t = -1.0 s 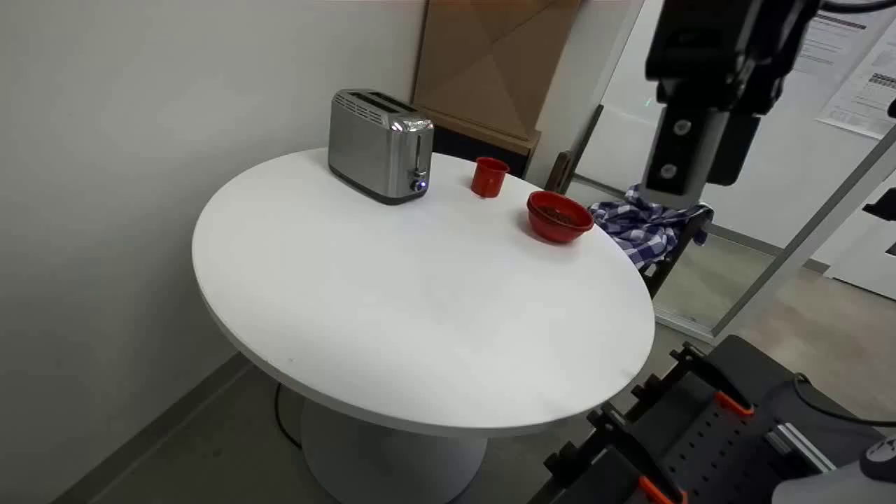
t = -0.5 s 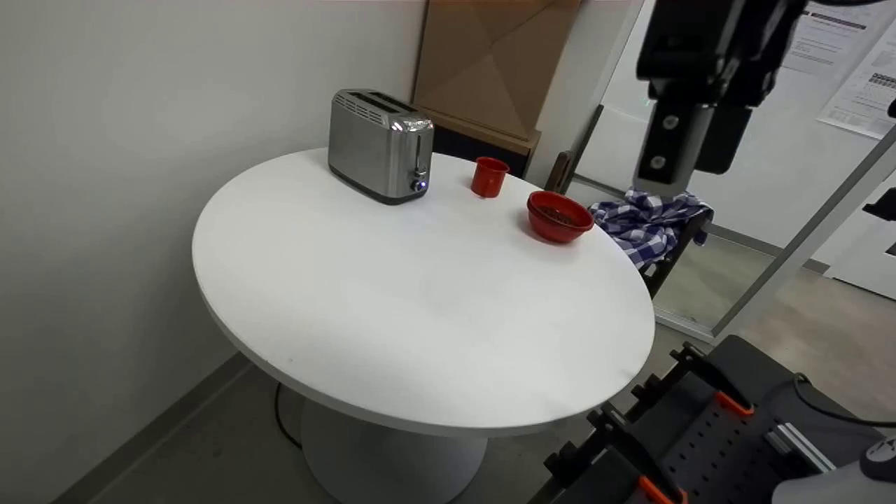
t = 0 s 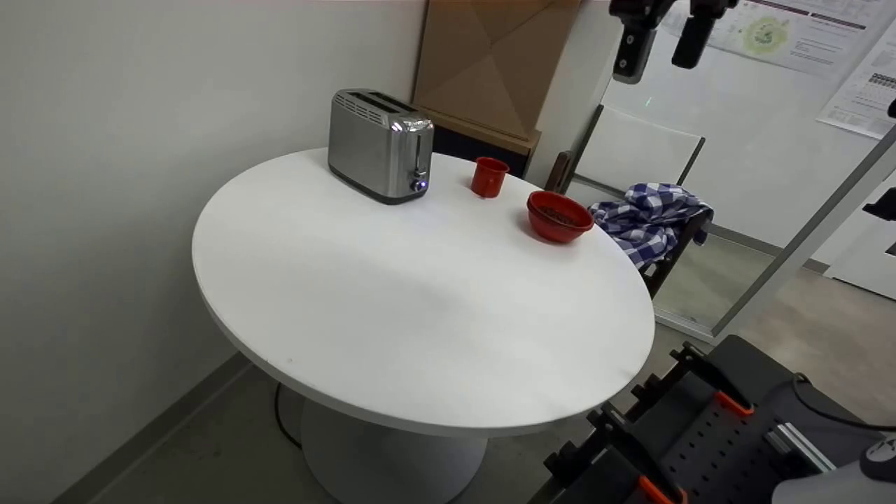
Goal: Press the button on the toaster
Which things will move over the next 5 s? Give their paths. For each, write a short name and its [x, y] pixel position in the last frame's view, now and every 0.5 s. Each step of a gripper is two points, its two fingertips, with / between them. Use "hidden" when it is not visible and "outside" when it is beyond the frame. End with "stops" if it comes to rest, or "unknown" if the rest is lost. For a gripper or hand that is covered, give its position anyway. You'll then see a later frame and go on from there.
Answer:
gripper: [677, 63]/[622, 78] [576, 75]/[534, 89] [511, 113]/[479, 129] [499, 128]/[469, 144] [496, 142]/[468, 157] [488, 156]/[460, 171] [487, 168]/[458, 181] [478, 175]/[448, 186] [470, 178]/[440, 187] [460, 176]/[431, 186] [458, 175]/[431, 186]

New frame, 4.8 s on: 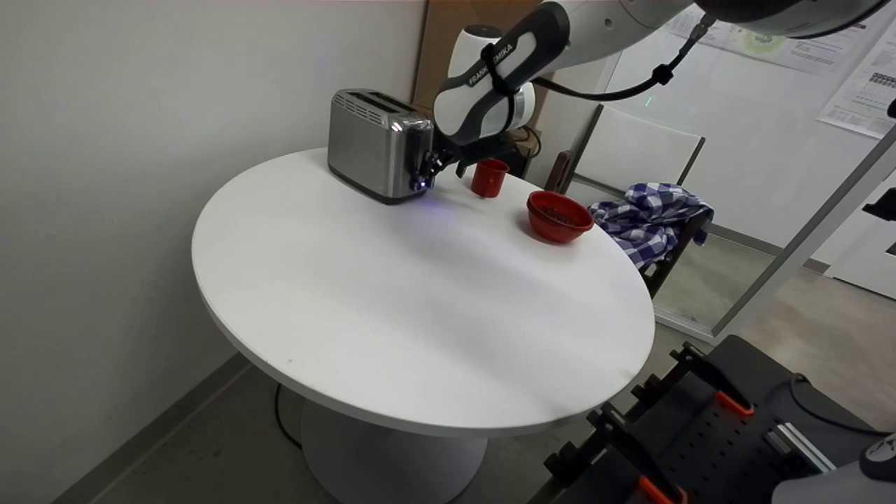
gripper: [459, 175]/[431, 186] [460, 175]/[433, 186] [461, 175]/[434, 186] [460, 176]/[434, 187] [461, 180]/[433, 188] [459, 182]/[430, 186] [456, 185]/[427, 184] [457, 184]/[428, 183] [462, 162]/[432, 166] [452, 136]/[422, 143] [425, 120]/[389, 125]

